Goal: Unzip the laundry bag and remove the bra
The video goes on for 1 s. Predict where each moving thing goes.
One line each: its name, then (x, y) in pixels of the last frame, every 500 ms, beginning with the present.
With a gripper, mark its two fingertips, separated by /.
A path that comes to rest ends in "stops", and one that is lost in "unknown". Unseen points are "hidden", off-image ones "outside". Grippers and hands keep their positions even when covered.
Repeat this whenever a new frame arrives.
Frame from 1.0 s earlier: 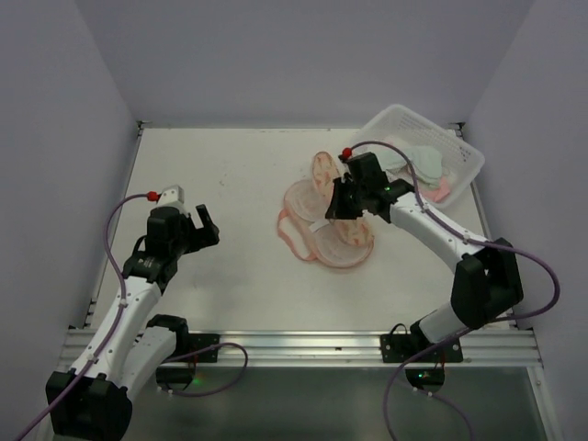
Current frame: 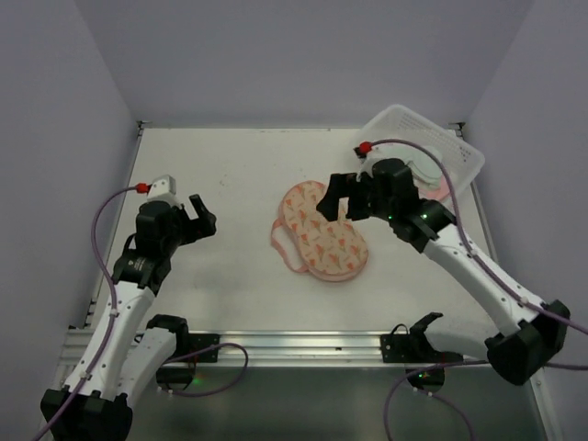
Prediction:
robot's left gripper: (184, 224)/(214, 216) (137, 186)/(175, 175) (101, 196)/(144, 186)
robot's right gripper: (318, 207)/(347, 203) (452, 197)/(490, 204) (490, 222)/(530, 229)

